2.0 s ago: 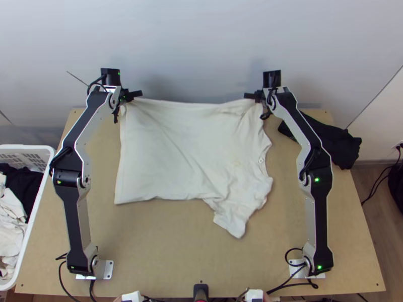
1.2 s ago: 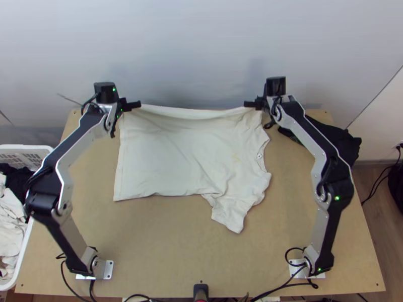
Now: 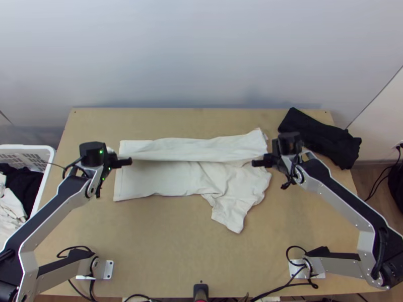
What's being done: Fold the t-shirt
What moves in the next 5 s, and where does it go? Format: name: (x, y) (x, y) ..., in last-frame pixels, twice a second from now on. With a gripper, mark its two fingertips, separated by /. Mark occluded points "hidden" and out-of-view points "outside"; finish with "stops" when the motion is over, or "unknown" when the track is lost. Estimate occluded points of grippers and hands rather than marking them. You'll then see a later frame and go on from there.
white t-shirt: (198, 174) (198, 174) (198, 174) (198, 174) (198, 174) (199, 174) (199, 174) (199, 173) (198, 171) (195, 164) (198, 158)
robot's left gripper: (113, 153)/(113, 153) (114, 165)/(114, 165) (100, 169)/(121, 164) (105, 191)/(125, 188) (111, 201)/(128, 198) (118, 193)/(121, 192) (116, 188)/(116, 188) (113, 186)/(113, 186) (111, 184)/(111, 184) (106, 172)/(106, 172) (104, 157)/(104, 157)
robot's right gripper: (265, 155)/(266, 155) (267, 166)/(267, 166) (259, 161)/(281, 160) (267, 152)/(291, 152) (268, 159)/(292, 158) (262, 170)/(286, 167) (246, 204)/(267, 198) (232, 228)/(251, 219) (233, 222)/(235, 222) (248, 179)/(248, 179) (252, 152)/(252, 152)

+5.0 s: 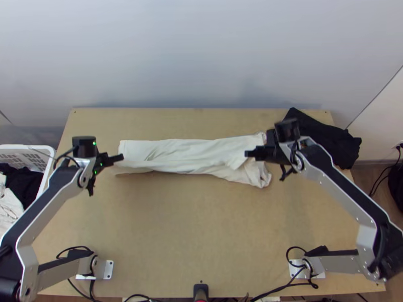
white t-shirt: (198, 158) (198, 156) (198, 154) (198, 152) (199, 152) (200, 152) (201, 152) (203, 152) (204, 151) (205, 149) (208, 147)
robot's left gripper: (104, 157)/(104, 157) (104, 139)/(104, 139) (112, 134)/(112, 134) (121, 136)/(122, 135) (115, 145)/(133, 138) (113, 153)/(131, 147) (117, 157)/(134, 152) (125, 155)/(127, 155) (130, 149)/(131, 149) (131, 138)/(132, 138) (143, 126)/(144, 126)
robot's right gripper: (252, 152)/(252, 152) (248, 134)/(248, 134) (246, 122)/(246, 122) (243, 127)/(252, 127) (239, 117)/(260, 119) (240, 128)/(262, 130) (240, 138)/(263, 139) (238, 140)/(260, 140) (231, 149)/(252, 148) (225, 159)/(245, 158) (224, 163)/(243, 162)

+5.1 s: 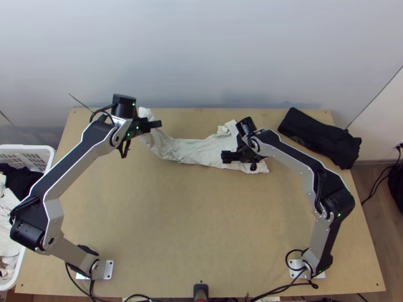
white t-shirt: (208, 147) (215, 146) (224, 147) (228, 148) stops
robot's left gripper: (146, 123)/(146, 123) (166, 116)/(166, 116) (203, 120)/(204, 120) (230, 129)/(231, 129) (242, 142)/(243, 142) (233, 141)/(252, 146) (189, 122)/(211, 124) (171, 132)/(193, 133) (171, 134)/(193, 135) (176, 129)/(197, 131) (195, 131)/(215, 133)
robot's right gripper: (224, 163)/(244, 162) (243, 137)/(264, 139) (258, 130)/(280, 135) (266, 135)/(288, 141) (268, 141)/(290, 147) (268, 143)/(290, 150) (238, 133)/(258, 137) (211, 144)/(230, 146) (256, 145)/(274, 151) (243, 138)/(262, 143) (229, 145)/(248, 148)

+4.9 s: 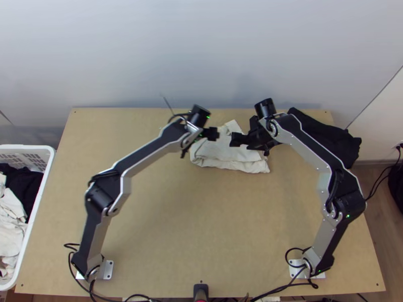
white t-shirt: (230, 150) (229, 150) (229, 150) (228, 150) (227, 150) (227, 150) (227, 150) (231, 147) (244, 135) (291, 127) (358, 126)
robot's left gripper: (190, 128)/(210, 130) (200, 141)/(218, 145) (186, 143)/(205, 148) (201, 117)/(223, 120) (175, 110)/(199, 111) (162, 110)/(187, 110) (162, 111)/(186, 111) (158, 108)/(183, 108) (157, 106)/(182, 105) (156, 103)/(181, 102) (154, 103)/(179, 102)
robot's right gripper: (229, 145)/(248, 147) (231, 149)/(250, 152) (241, 157)/(260, 161) (245, 141)/(265, 142) (224, 155)/(243, 146) (221, 166)/(238, 154) (220, 163)/(236, 152) (231, 152)/(233, 151) (247, 127)/(249, 127) (289, 98)/(291, 98) (375, 103)/(377, 103)

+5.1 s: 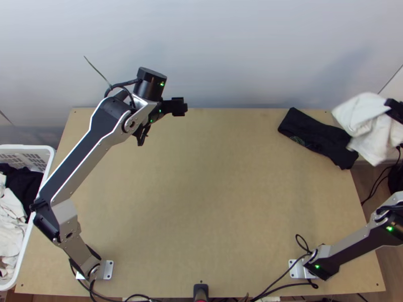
white t-shirt: (372, 126) (346, 132) (317, 132) (316, 133) (314, 134) (313, 134) (314, 133) (319, 134) (324, 134) stops
robot's left gripper: (153, 103)/(178, 102) (143, 105)/(169, 103) (131, 107)/(157, 104) (134, 105)/(160, 102) (136, 103)/(161, 100) (136, 102)/(162, 99) (137, 100)/(162, 97) (136, 98)/(162, 95) (135, 97)/(160, 93) (128, 97)/(154, 94) (82, 119)/(112, 115)
robot's right gripper: (385, 109)/(386, 110) (349, 115)/(350, 116) (321, 120)/(322, 121) (329, 129)/(347, 138) (327, 136)/(349, 141) (316, 144)/(337, 145) (335, 139)/(336, 139) (356, 126)/(357, 126) (346, 142)/(369, 140) (348, 117)/(375, 121) (296, 130)/(322, 129)

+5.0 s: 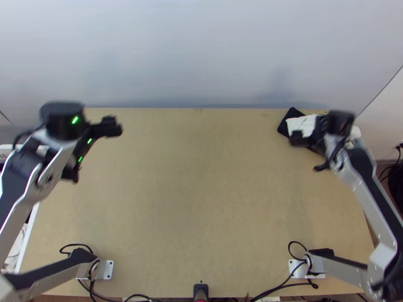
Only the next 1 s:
robot's left gripper: (82, 119)/(112, 115) (54, 167)/(85, 164) (70, 189)/(96, 187)
robot's right gripper: (296, 130)/(322, 129) (286, 163)/(313, 160) (304, 180)/(332, 182)

